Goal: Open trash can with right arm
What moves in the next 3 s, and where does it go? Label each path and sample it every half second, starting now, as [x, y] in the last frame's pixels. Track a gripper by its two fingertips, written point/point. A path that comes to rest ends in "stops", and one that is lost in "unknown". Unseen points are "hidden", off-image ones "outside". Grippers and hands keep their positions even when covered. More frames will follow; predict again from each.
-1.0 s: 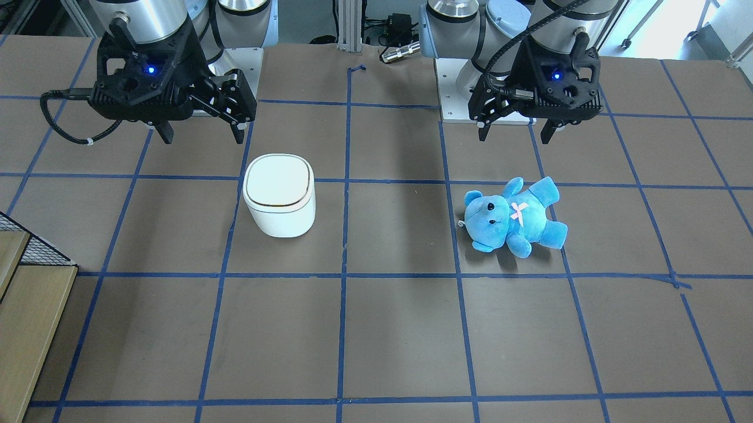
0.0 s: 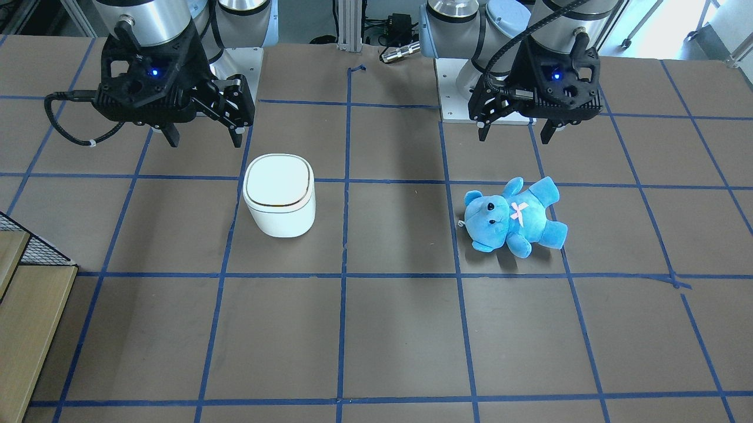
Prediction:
left gripper: [174, 147]/[238, 147] [209, 164]/[243, 164] [242, 180]/[249, 180] [250, 187]/[256, 187] [254, 190]/[263, 190] [233, 168]/[266, 169] [212, 147]/[269, 148]

